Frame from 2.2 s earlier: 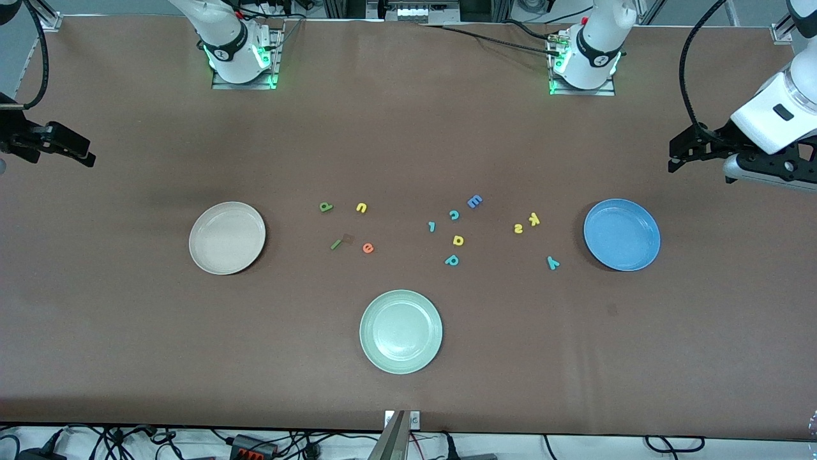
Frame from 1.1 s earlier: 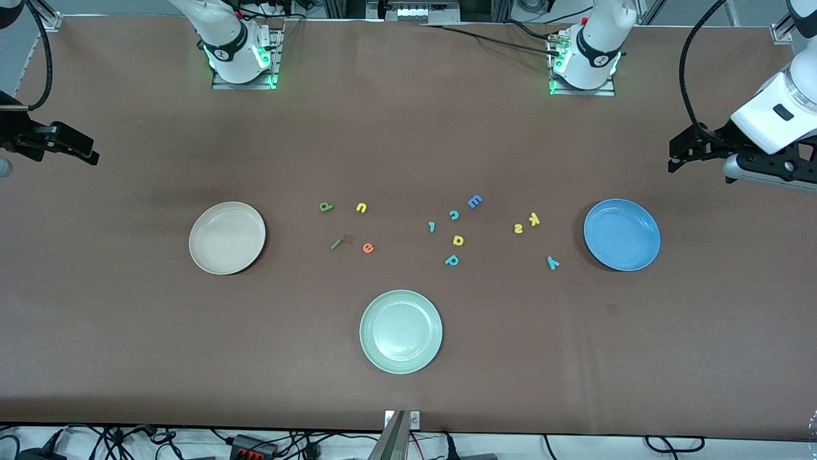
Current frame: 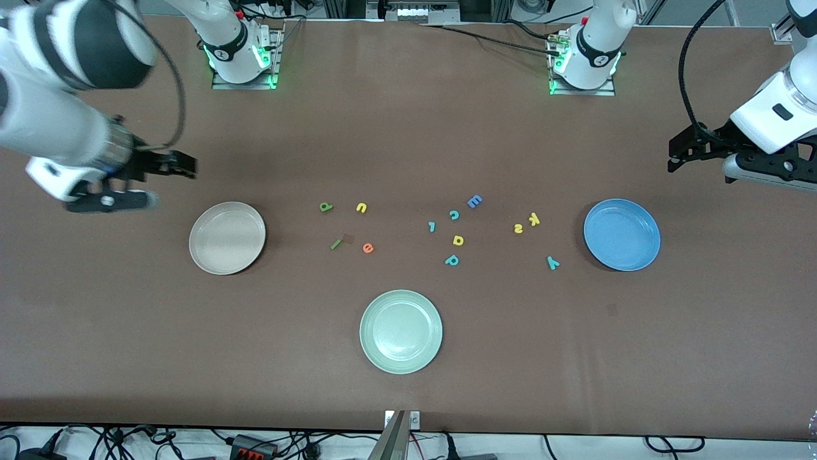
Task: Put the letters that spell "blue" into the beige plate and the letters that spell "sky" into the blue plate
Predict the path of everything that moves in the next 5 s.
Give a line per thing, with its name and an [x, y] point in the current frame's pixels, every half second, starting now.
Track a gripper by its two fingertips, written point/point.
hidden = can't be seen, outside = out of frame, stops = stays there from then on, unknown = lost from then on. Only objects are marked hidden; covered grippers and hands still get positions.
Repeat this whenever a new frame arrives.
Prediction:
robot's left gripper: [671, 168]/[723, 178] [670, 168]/[722, 178] [652, 180]/[701, 190] [612, 204]/[653, 209] [570, 230]/[609, 228] [545, 251]/[579, 242] [539, 262]/[568, 253] [541, 266]/[563, 260] [546, 265]/[558, 261] [548, 265]/[556, 263] [577, 255]/[586, 253]
robot's right gripper: [157, 180]/[200, 177] [238, 196]/[278, 191] [275, 195]/[310, 190] [297, 200]/[330, 195] [313, 207]/[344, 202] [315, 209]/[342, 205] [317, 209]/[343, 205] [323, 208]/[342, 205] [324, 209]/[340, 206] [323, 211]/[336, 209] [298, 227]/[311, 226]

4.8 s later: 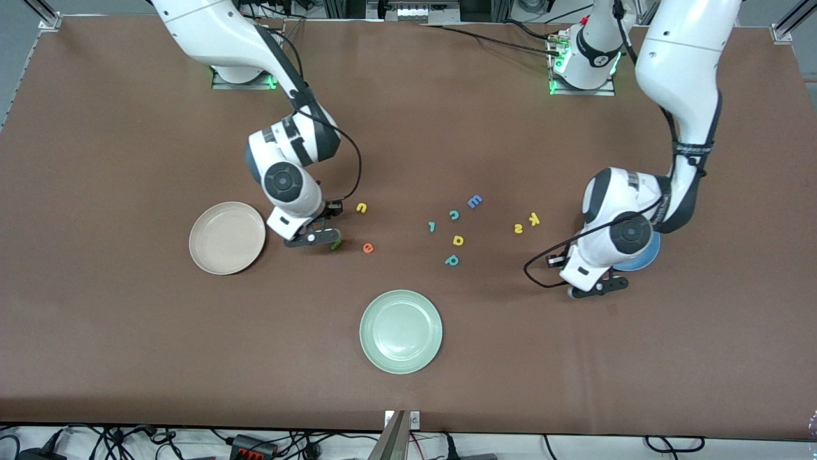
robot's left gripper: [558, 263]/[566, 261] [592, 243]/[601, 241] [598, 231]/[607, 229] [586, 228]/[612, 225] [531, 220]/[565, 215] [530, 223]/[556, 219] [531, 220]/[548, 218] [529, 222]/[545, 220] [529, 223]/[542, 221] [536, 228]/[544, 226] [584, 230]/[593, 229]
robot's right gripper: [319, 218]/[332, 217] [255, 237]/[269, 238] [235, 234]/[252, 236] [243, 237]/[276, 242] [277, 236]/[310, 235] [308, 241]/[334, 219] [322, 246]/[334, 215] [334, 261]/[333, 230] [347, 258]/[341, 231] [348, 256]/[341, 235] [344, 252]/[341, 244]

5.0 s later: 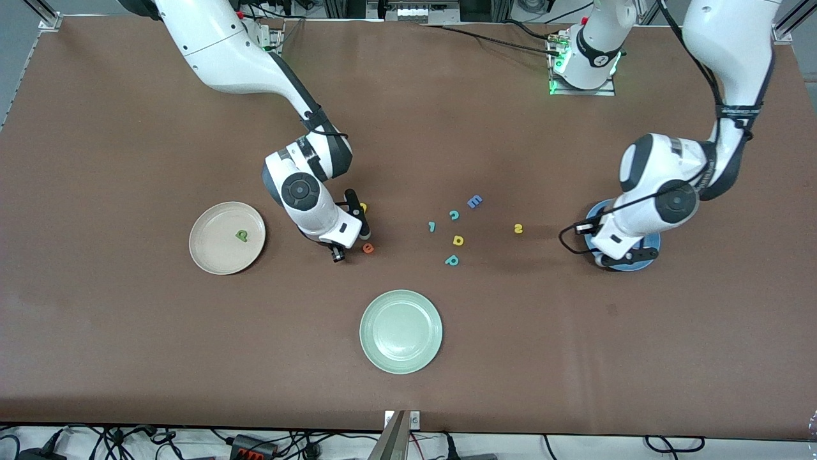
robot's left gripper: [583, 230]/[592, 229] [614, 237]/[624, 237] [574, 232]/[602, 229] [525, 221]/[557, 222] [516, 222]/[544, 224] [510, 228]/[534, 230] [513, 228]/[529, 230] [517, 231]/[525, 231] [544, 235]/[552, 236] [614, 242]/[622, 242] [614, 218]/[624, 218]
robot's right gripper: [344, 252]/[340, 243] [332, 249]/[331, 247] [292, 245]/[294, 242] [242, 236]/[245, 234] [224, 231]/[227, 230] [215, 245]/[241, 237] [286, 236]/[320, 234] [330, 243]/[363, 239] [349, 252]/[380, 244] [356, 254]/[382, 247] [366, 249]/[383, 246]

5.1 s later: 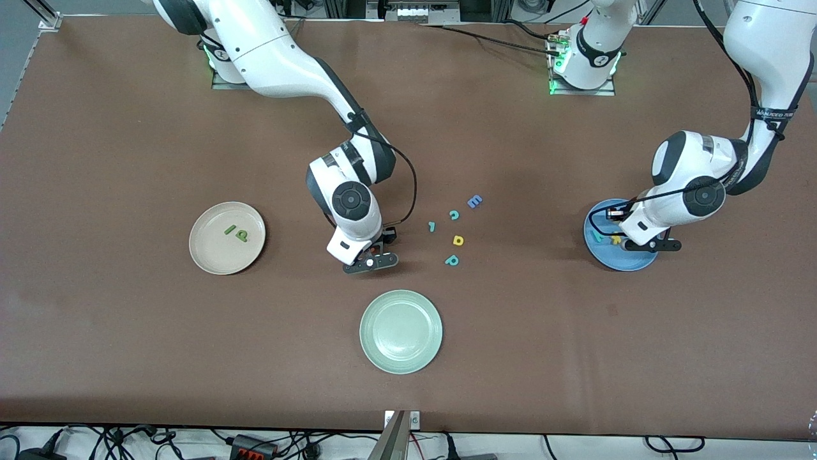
robot's left gripper: [614, 218]/[625, 217] [608, 220]/[644, 221] [625, 218]/[669, 221] [659, 200]/[706, 209] [672, 177]/[726, 184] [658, 166]/[708, 174] [667, 172]/[719, 181] [673, 165]/[726, 175] [668, 168]/[721, 179] stops
robot's right gripper: [367, 249]/[383, 246] [366, 250]/[383, 246] [366, 251]/[380, 248] [357, 259]/[367, 257] [267, 256]/[278, 255] [234, 245]/[244, 243] [224, 244]/[240, 242] [263, 242]/[296, 237] [333, 219]/[364, 222] [355, 203]/[383, 214] [360, 205]/[379, 213]

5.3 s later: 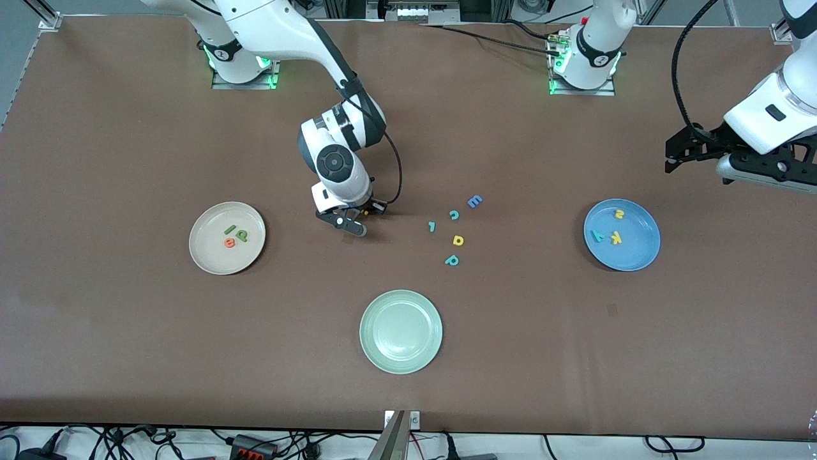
yellow letter u: [363, 210] [349, 218] [319, 236] hidden hidden hidden [253, 230] stops
robot's right gripper: [365, 207]/[376, 212] [366, 212]/[374, 216] [320, 235]/[329, 237] [249, 235]/[258, 236] [244, 228]/[253, 229] [231, 231]/[259, 233] [195, 238]/[234, 240] [169, 243]/[211, 245] [95, 231]/[143, 234] [26, 200]/[75, 205] [49, 190]/[97, 194]

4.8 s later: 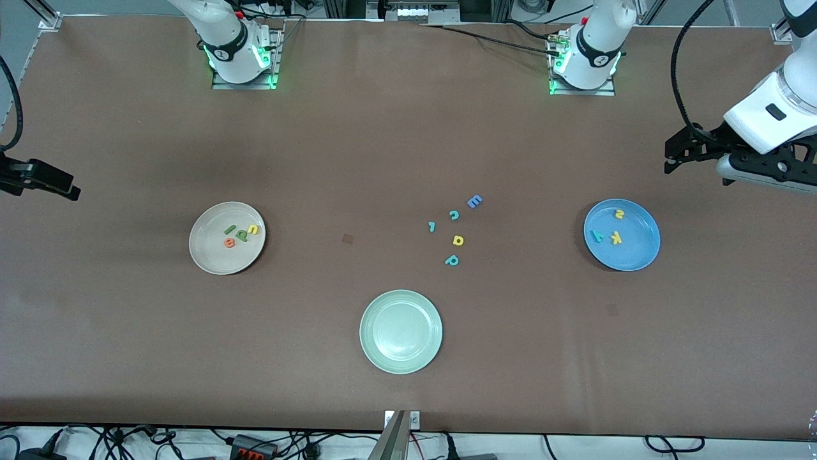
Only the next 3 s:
robot's right gripper: [40, 194]/[89, 198] [55, 174]/[103, 176] stops

